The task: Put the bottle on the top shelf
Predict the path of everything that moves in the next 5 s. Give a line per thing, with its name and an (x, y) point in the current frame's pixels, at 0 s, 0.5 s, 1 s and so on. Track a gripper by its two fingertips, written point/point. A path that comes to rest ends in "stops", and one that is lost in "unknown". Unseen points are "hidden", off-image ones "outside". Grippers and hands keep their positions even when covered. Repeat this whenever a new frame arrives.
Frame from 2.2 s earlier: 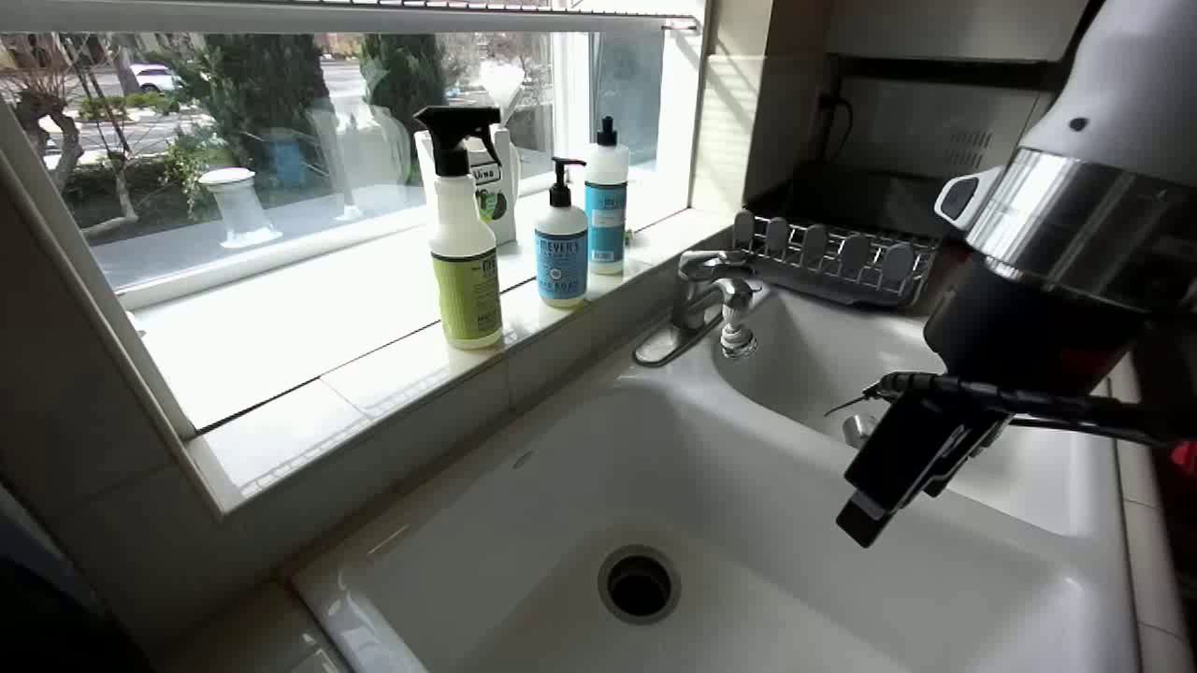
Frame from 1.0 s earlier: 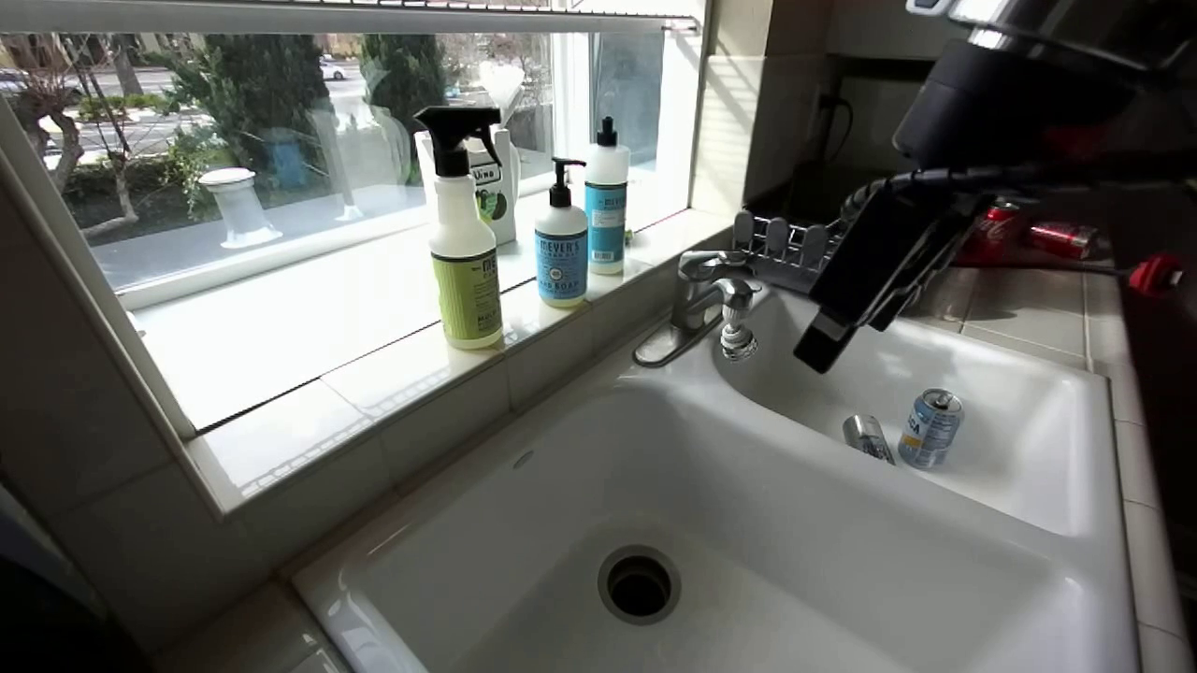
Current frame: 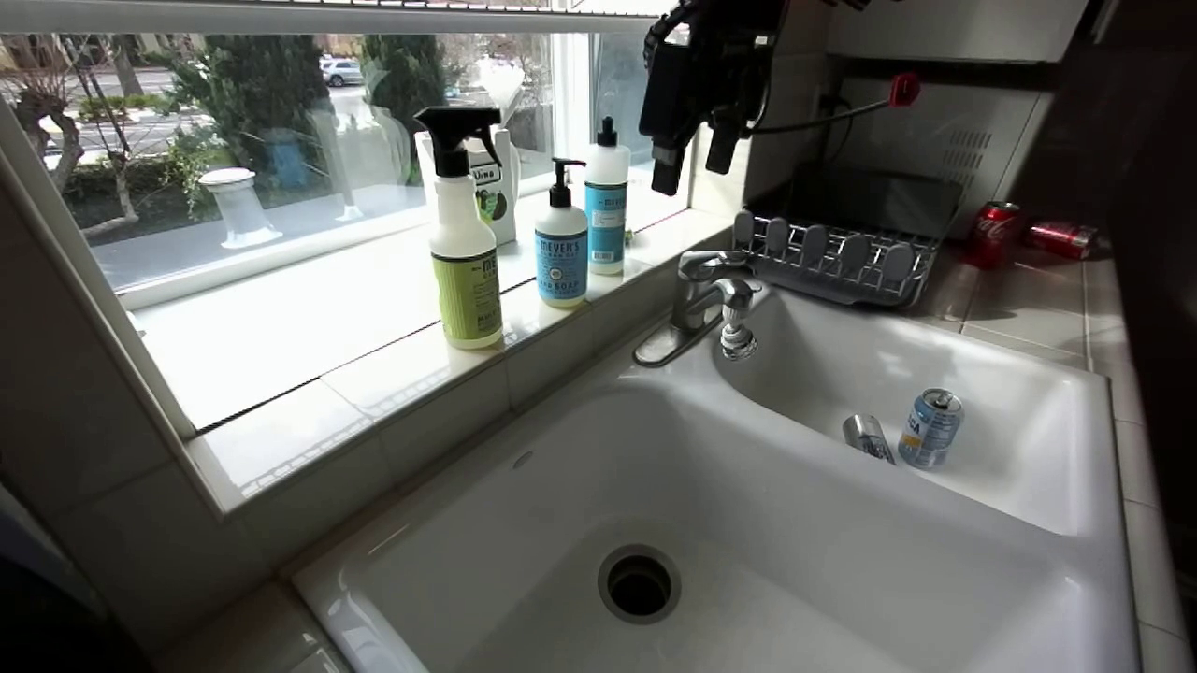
gripper: (716, 171)/(668, 193) (699, 163)/(649, 182) (641, 176)/(599, 192) (613, 202)/(574, 220) (601, 206)/(561, 224) (585, 194)/(543, 209) (573, 199)/(538, 210) (590, 194)/(547, 207) (585, 198)/(543, 212) (578, 198)/(535, 211) (559, 199)/(534, 207)

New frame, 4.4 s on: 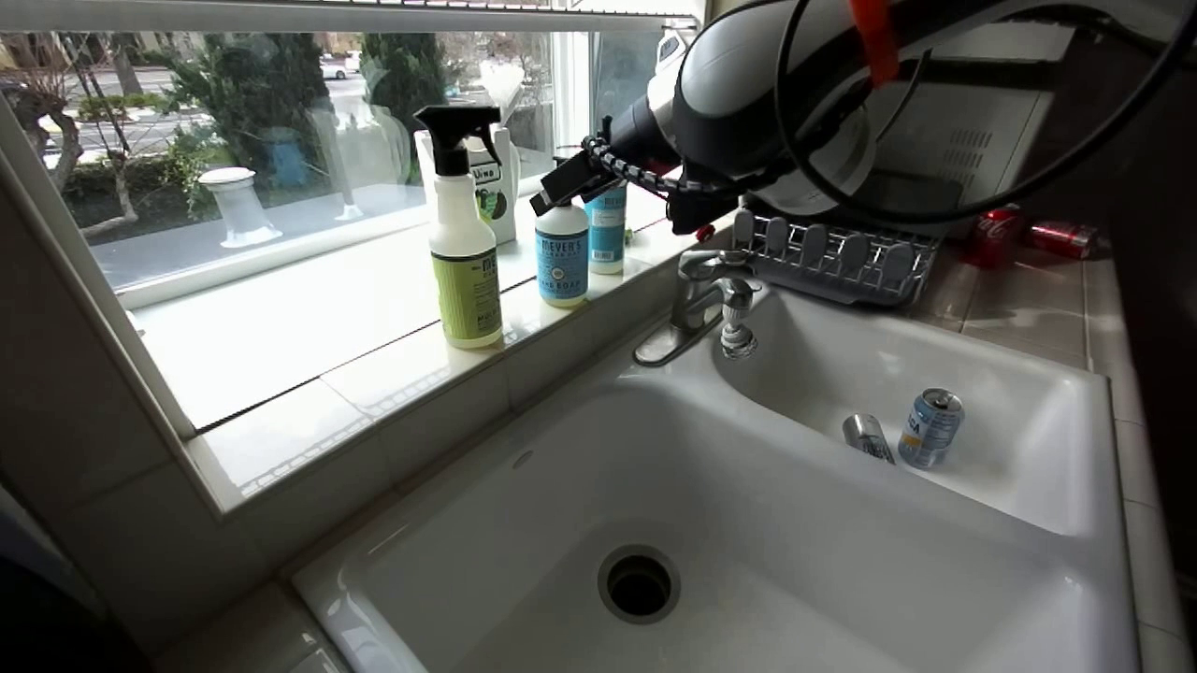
blue-labeled hand soap pump bottle: (561, 247) (555, 248) (551, 249) (562, 236) (577, 207) (575, 151) (560, 89) (541, 43) (528, 11) (524, 0) hidden
gripper: (579, 198)/(535, 212) (563, 199)/(533, 208) (550, 197)/(535, 202) (553, 194)/(538, 198) (581, 158)/(566, 161) (577, 96)/(561, 100) (552, 5)/(533, 8) outside outside outside outside

